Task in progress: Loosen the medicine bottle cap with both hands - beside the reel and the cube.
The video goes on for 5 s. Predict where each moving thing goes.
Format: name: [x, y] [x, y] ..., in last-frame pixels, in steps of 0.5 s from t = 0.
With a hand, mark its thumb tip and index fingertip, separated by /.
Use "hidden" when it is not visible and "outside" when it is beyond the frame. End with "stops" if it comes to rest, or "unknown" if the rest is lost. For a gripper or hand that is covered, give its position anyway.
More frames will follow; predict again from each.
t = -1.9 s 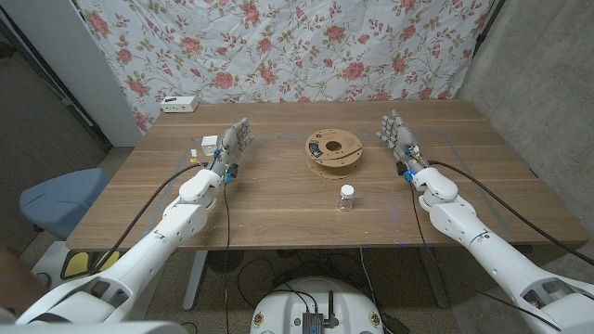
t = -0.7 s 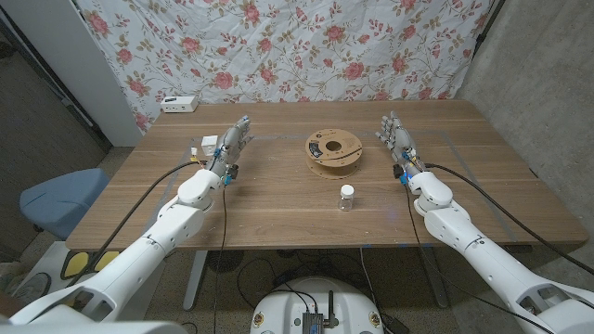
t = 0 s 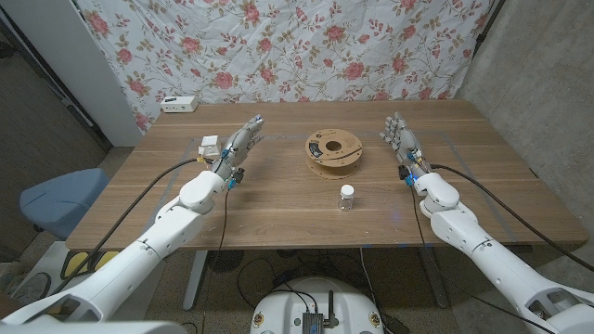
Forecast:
left robot hand: [263, 136]/[260, 116] [276, 139]/[273, 120] [290, 141]/[286, 124] [303, 144]/[300, 128] [314, 154]/[312, 135] [321, 164]/[318, 140] [324, 170]/[320, 144] [326, 176]/[323, 148] [328, 181]/[326, 152] [331, 187]/[329, 155] [336, 193]/[334, 160]
right robot hand: [381, 134]/[397, 113] [383, 134]/[400, 114] [385, 135]/[402, 114] [388, 135]/[405, 114] [391, 135]/[408, 114] [394, 135]/[412, 115] [396, 135]/[414, 114] [398, 135]/[416, 114] [400, 135]/[418, 115] stops

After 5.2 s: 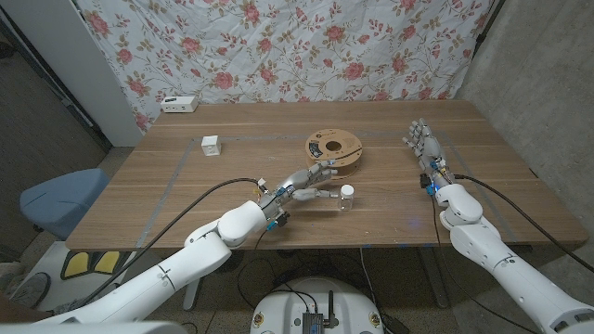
small clear medicine bottle with white cap: [346, 198] [346, 198] [346, 198] [346, 198] [346, 198] [346, 197] [346, 197] [345, 195] [344, 193] [345, 187] [346, 181]
left robot hand: [338, 195]/[335, 161] [342, 200]/[339, 166] [344, 204]/[342, 169] [345, 205]/[345, 172] [347, 205]/[347, 173] [347, 204]/[349, 174] [348, 204]/[350, 176] [347, 202]/[349, 175] [346, 199]/[347, 174] [347, 194]/[347, 169] [349, 188]/[348, 163]
right robot hand: [404, 139]/[421, 119] [405, 141]/[423, 121] [406, 142]/[424, 122] [408, 143]/[426, 123] [409, 143]/[428, 125] [410, 144]/[430, 126] [412, 145]/[431, 127] [413, 145]/[432, 127] [412, 145]/[432, 127] [410, 145]/[428, 126] [408, 145]/[422, 124]

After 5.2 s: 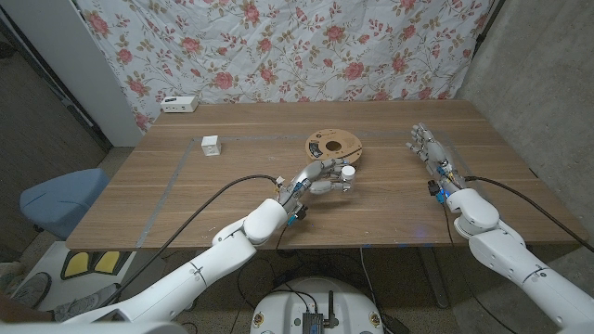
small clear medicine bottle with white cap: [347, 178] [348, 174] [347, 170] [344, 165] [341, 160] [341, 155] [341, 153] [342, 150] [343, 148] stops
left robot hand: [350, 186]/[348, 161] [350, 181]/[347, 156] [349, 177]/[345, 151] [346, 172]/[342, 146] [343, 167]/[341, 142] [343, 163]/[341, 138] [343, 160]/[341, 136] [344, 158]/[342, 134] [345, 155]/[344, 132] stops
right robot hand: [407, 145]/[420, 123] [405, 143]/[414, 122] [402, 140]/[406, 121] [398, 136]/[395, 120] [389, 126]/[385, 121] [378, 120]/[383, 115] [368, 118]/[378, 109] [361, 121]/[371, 109] [355, 125]/[365, 110] [353, 127]/[363, 111] [351, 129]/[360, 113]

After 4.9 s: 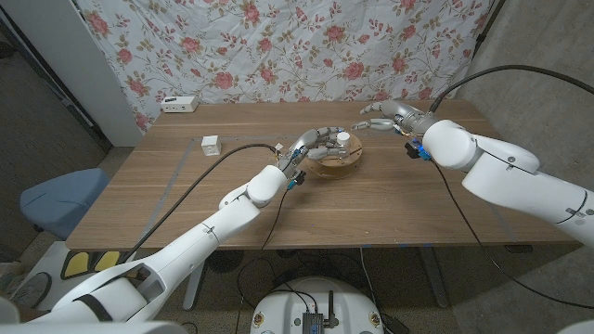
right robot hand: [352, 128]/[361, 112] [350, 132]/[358, 117] [348, 136]/[355, 121] [346, 140]/[352, 125] [347, 143]/[352, 128] [347, 145]/[353, 131] stops

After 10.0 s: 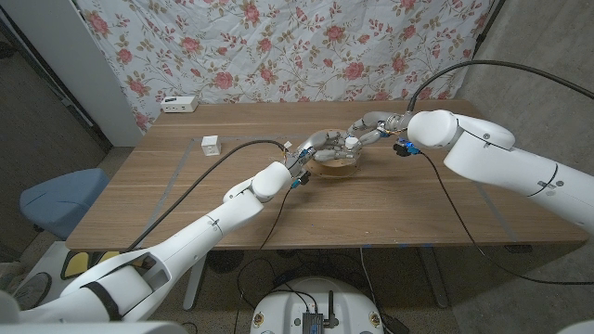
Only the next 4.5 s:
left robot hand: [353, 155]/[352, 136] [353, 155]/[352, 133] [354, 154]/[352, 129] [355, 154]/[352, 125] [355, 154]/[351, 121] [356, 153]/[350, 117] stops
right robot hand: [355, 149]/[348, 134] [352, 147]/[351, 133] [350, 145]/[354, 132] [348, 143]/[356, 131] [348, 142]/[359, 132] stops

